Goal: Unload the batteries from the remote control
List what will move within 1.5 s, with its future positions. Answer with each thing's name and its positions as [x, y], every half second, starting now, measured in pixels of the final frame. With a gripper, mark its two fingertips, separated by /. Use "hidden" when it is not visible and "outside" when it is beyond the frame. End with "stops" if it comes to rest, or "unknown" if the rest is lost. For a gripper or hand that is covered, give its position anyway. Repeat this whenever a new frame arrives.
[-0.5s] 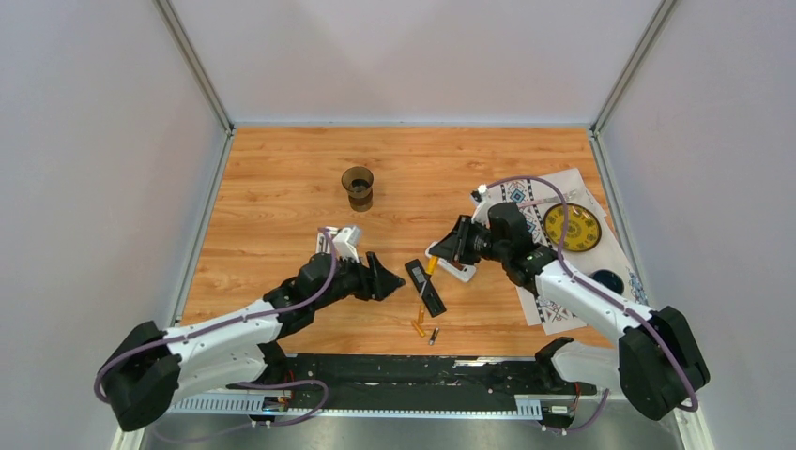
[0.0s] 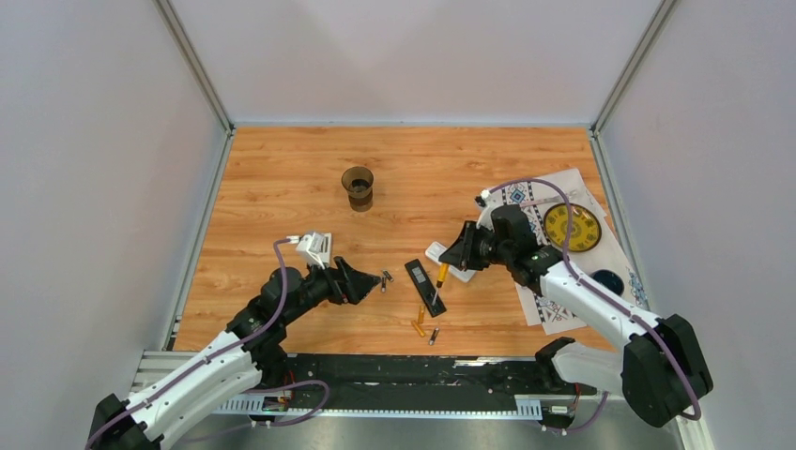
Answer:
yellow-handled screwdriver: [439, 281] [466, 299] [484, 302] [499, 303]
robot's left gripper: [357, 274]/[379, 277] [346, 272]/[372, 277] [347, 274]/[374, 279] [329, 259]/[361, 265]
robot's right gripper: [442, 258]/[445, 258] [469, 279]/[472, 280] [461, 272]/[489, 283] [478, 244]/[509, 253]

